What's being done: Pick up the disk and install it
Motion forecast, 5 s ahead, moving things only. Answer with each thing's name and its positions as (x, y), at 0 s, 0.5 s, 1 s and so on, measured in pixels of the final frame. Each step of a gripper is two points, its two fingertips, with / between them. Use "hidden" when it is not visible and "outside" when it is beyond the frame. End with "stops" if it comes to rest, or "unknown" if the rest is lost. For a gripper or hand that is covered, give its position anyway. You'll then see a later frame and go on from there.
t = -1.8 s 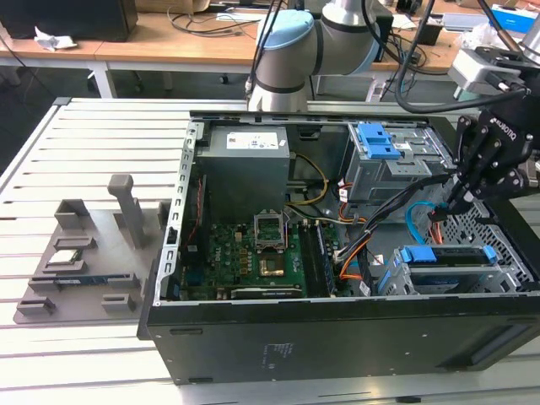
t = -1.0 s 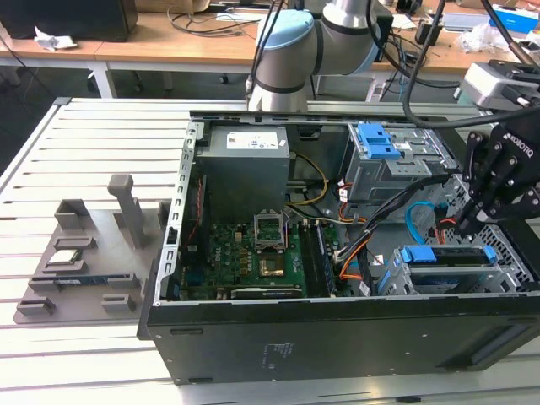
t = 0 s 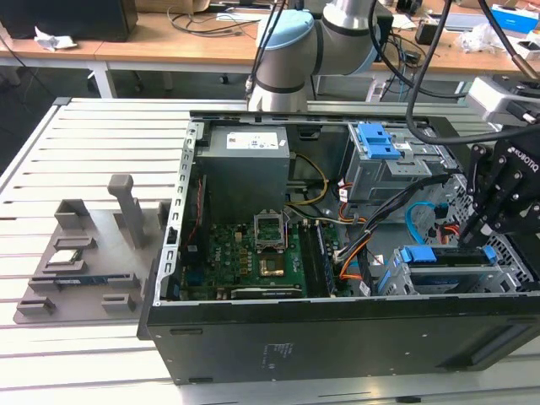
gripper: (473, 234)/(476, 238) (472, 236)/(474, 241) (472, 237)/(475, 242) (471, 240)/(474, 244) (470, 242)/(473, 246) (468, 236)/(477, 249) (491, 217)/(491, 218) (491, 217)/(492, 217) (486, 210)/(497, 223) (471, 198)/(483, 213) (440, 198)/(450, 213)

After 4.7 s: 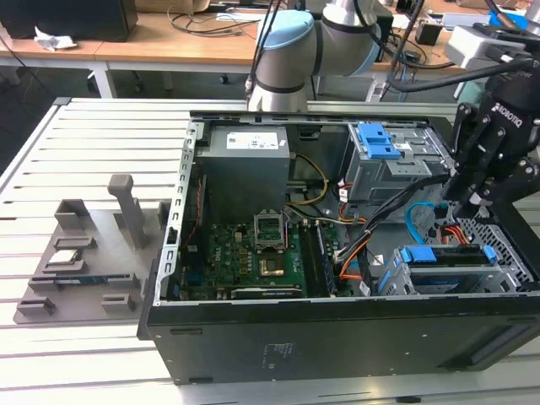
gripper: (456, 196)/(467, 211) (436, 199)/(446, 214) (437, 201)/(445, 212) (441, 206)/(441, 207) (444, 213)/(445, 213) (451, 227)/(451, 228) (455, 234)/(455, 234) (457, 239)/(457, 239) stops

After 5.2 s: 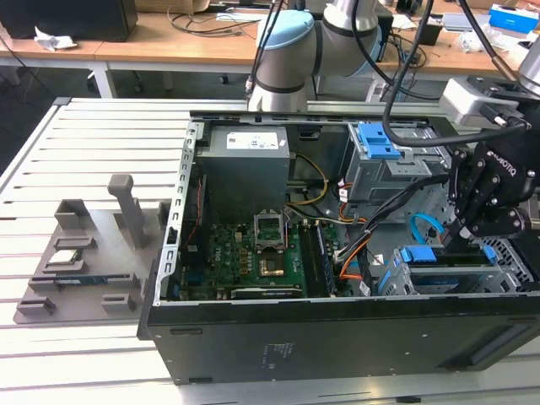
gripper: (456, 241)/(456, 241) (458, 241)/(458, 241) (453, 241)/(453, 241) (459, 232)/(459, 232) (462, 229)/(462, 229) (461, 230)/(461, 230) (456, 233)/(456, 233) (456, 234)/(456, 234) (456, 237)/(456, 238) (460, 240)/(460, 240) (459, 241)/(459, 241)

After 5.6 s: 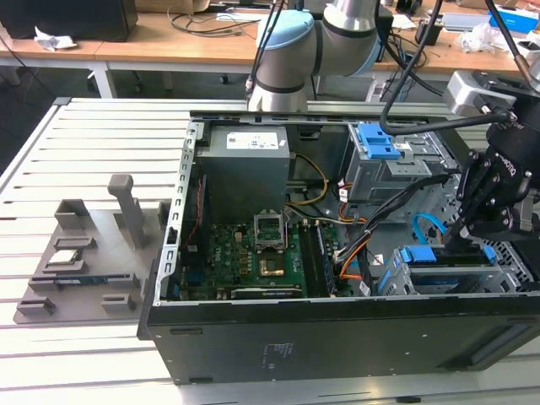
gripper: (457, 241)/(457, 241) (455, 239)/(455, 240) (456, 238)/(456, 238) (457, 239)/(457, 239) (456, 241)/(457, 241) (455, 241)/(456, 241) (463, 231)/(463, 231) (475, 214)/(475, 214) (477, 210)/(477, 212) (475, 207)/(480, 216) (475, 207)/(481, 217)

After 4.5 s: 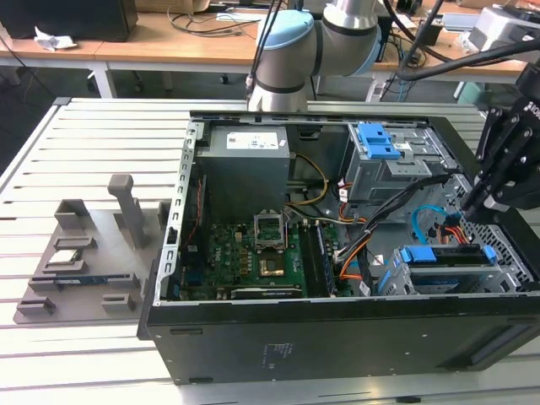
gripper: (475, 207)/(480, 216) (475, 207)/(481, 217) (471, 203)/(478, 212) (469, 205)/(477, 214) (463, 206)/(472, 215) (458, 205)/(466, 214) (451, 212)/(459, 221) (451, 213)/(459, 222) (453, 215)/(457, 219) (452, 218)/(455, 222) (451, 229)/(454, 233)

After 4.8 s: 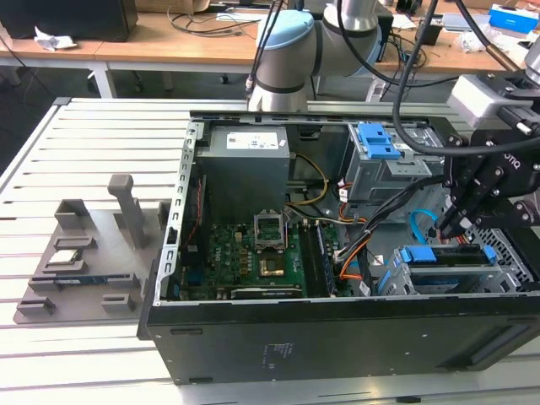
gripper: (451, 224)/(454, 228) (453, 232)/(456, 237) (458, 236)/(461, 240) (458, 238)/(461, 242) (458, 239)/(461, 244) (459, 241)/(462, 246) (461, 238)/(464, 242) (461, 237)/(464, 242) stops

